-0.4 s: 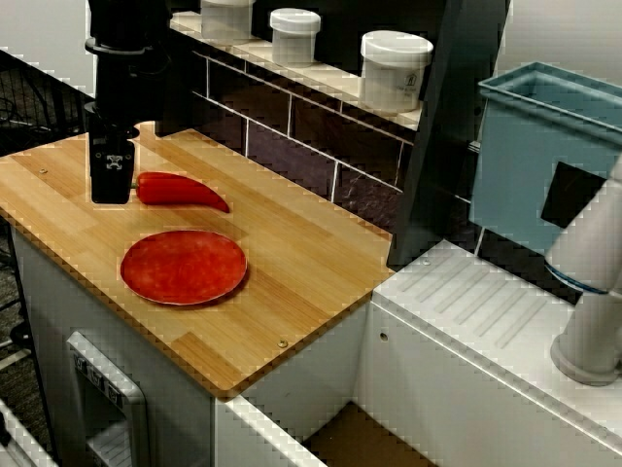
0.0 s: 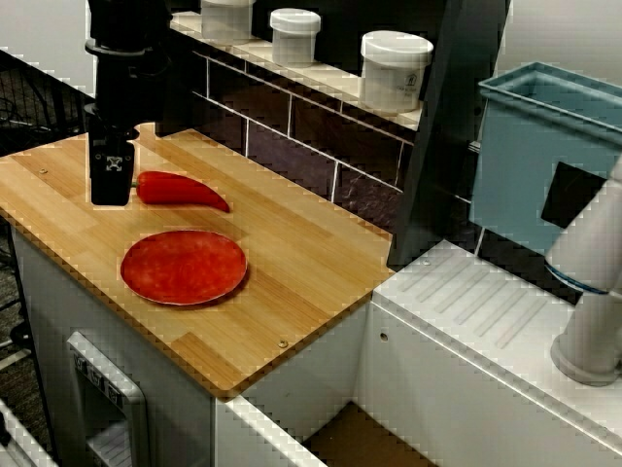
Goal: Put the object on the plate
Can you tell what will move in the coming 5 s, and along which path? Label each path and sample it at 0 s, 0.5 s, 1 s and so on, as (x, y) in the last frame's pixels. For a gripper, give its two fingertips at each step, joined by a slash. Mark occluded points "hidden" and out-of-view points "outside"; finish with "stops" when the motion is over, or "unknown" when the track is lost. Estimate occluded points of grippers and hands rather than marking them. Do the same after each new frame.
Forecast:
red chili pepper: (177, 191) (177, 191) (177, 191) (177, 191) (177, 191) (177, 191) (177, 191) (163, 178) (159, 156) (166, 193) (172, 229)
black robot gripper: (110, 203)/(121, 179) (132, 185)/(148, 163) (154, 166)/(176, 147) (162, 166)/(181, 147) (159, 178)/(173, 157) (160, 195)/(170, 173) (163, 210)/(170, 189) (151, 195)/(157, 177) (147, 172)/(153, 157) (150, 211)/(158, 193) (154, 249)/(163, 230)

